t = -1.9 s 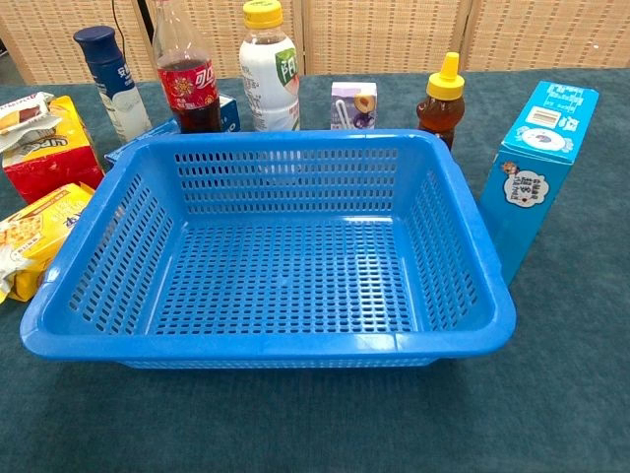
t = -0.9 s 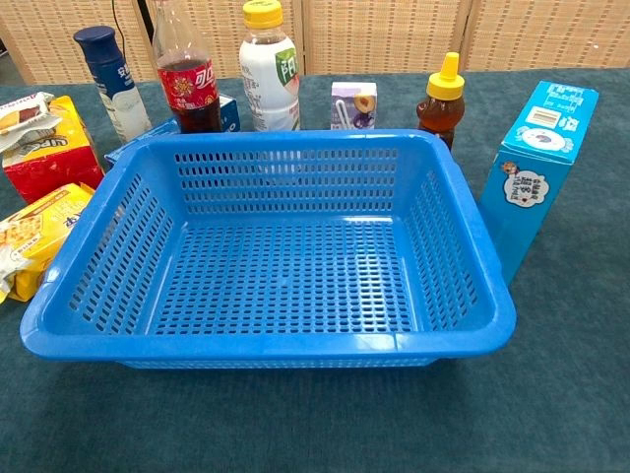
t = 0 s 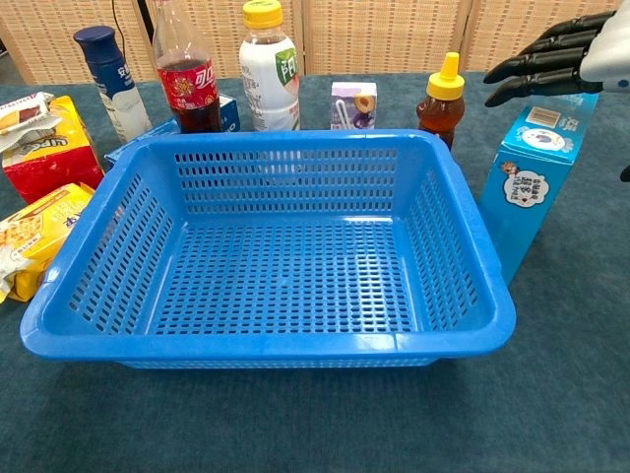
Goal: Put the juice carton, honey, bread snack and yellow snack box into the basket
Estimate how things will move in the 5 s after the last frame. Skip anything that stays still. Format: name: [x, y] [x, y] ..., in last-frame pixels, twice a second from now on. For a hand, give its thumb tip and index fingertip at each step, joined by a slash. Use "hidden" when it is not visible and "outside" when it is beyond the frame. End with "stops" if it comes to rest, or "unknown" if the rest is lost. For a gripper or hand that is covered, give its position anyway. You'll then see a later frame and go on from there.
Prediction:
tall turquoise carton: [532, 177] [525, 172] [491, 44] [377, 24] [317, 119] [296, 179] [265, 192] [255, 195] stops
blue plastic basket: [274, 244] [261, 244] [217, 242] [217, 242] [217, 242] [219, 240] stops
right robot hand: [621, 176]/[486, 103] [571, 147]/[511, 118] outside outside outside [332, 144]/[251, 131] [352, 97]/[286, 27] [404, 97]/[340, 35] [474, 72]/[418, 0] [492, 102]/[427, 29] [449, 123]/[405, 63]

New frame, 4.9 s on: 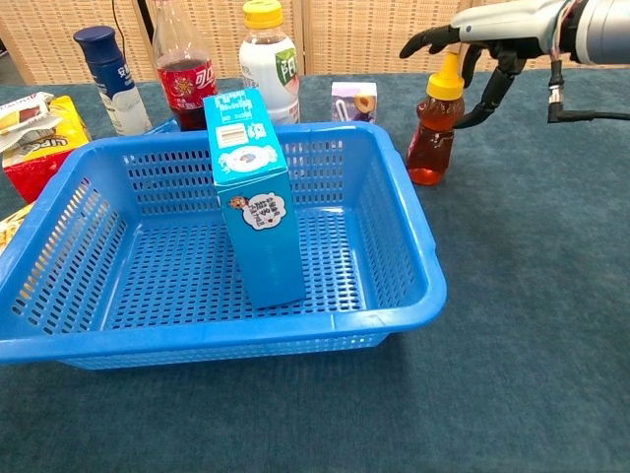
tall turquoise carton: [255, 195] [255, 195] [255, 195] [255, 195] [255, 195] [255, 195] [255, 196] [250, 200] [241, 203] stops
honey bottle with yellow cap: [436, 125] [438, 123] [456, 62] [452, 51] [411, 131] [361, 186] [333, 230] [333, 256] [326, 253] stops
right robot hand: [452, 125]/[401, 55] [440, 116]/[424, 96] [465, 49]/[447, 21] [479, 32]/[441, 1] [440, 133]/[387, 88] [385, 200]/[329, 153] [375, 233]/[275, 150] [439, 201]/[300, 58] [479, 149]/[384, 0] outside outside

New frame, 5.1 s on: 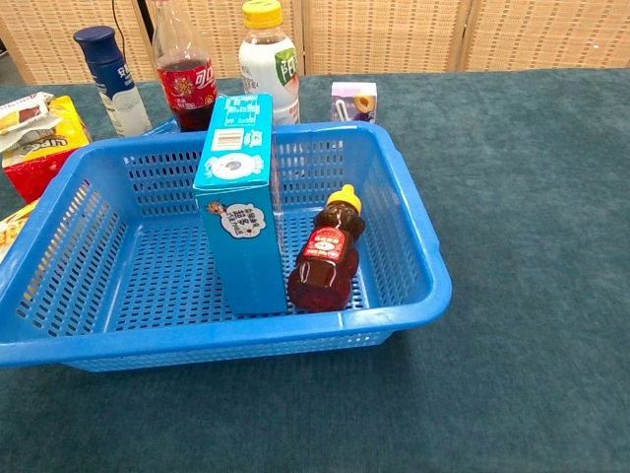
white pastry packet: [20, 120] [20, 120] [20, 120] [17, 118] [13, 80] [55, 64] [140, 153] [164, 224] [175, 255] stops
left robot hand: outside outside [40, 141]/[44, 64] [37, 131]/[37, 84] [33, 92]/[33, 56] [80, 84]/[96, 30] [153, 164]/[179, 104] [134, 186]/[181, 80] [51, 155]/[75, 40] outside [0, 158]/[16, 72]

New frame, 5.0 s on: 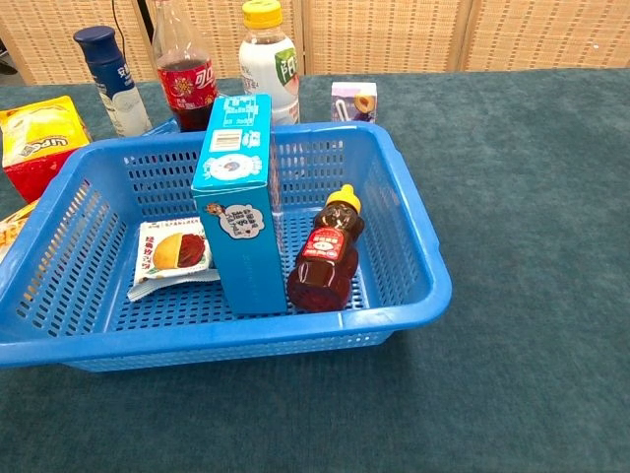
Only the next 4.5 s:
yellow and red Lipo snack bag: [51, 151] [51, 151] [55, 149] [43, 136] [25, 102] [35, 78] [76, 125] [135, 229] [144, 250] [144, 250]
left robot hand: [0, 158]/[16, 72] [0, 180]/[53, 93] [27, 187]/[85, 110] [19, 162]/[61, 112] [6, 125]/[19, 59] [0, 108]/[24, 26] [11, 162]/[86, 84] [57, 246]/[167, 139] [0, 108]/[26, 16] outside

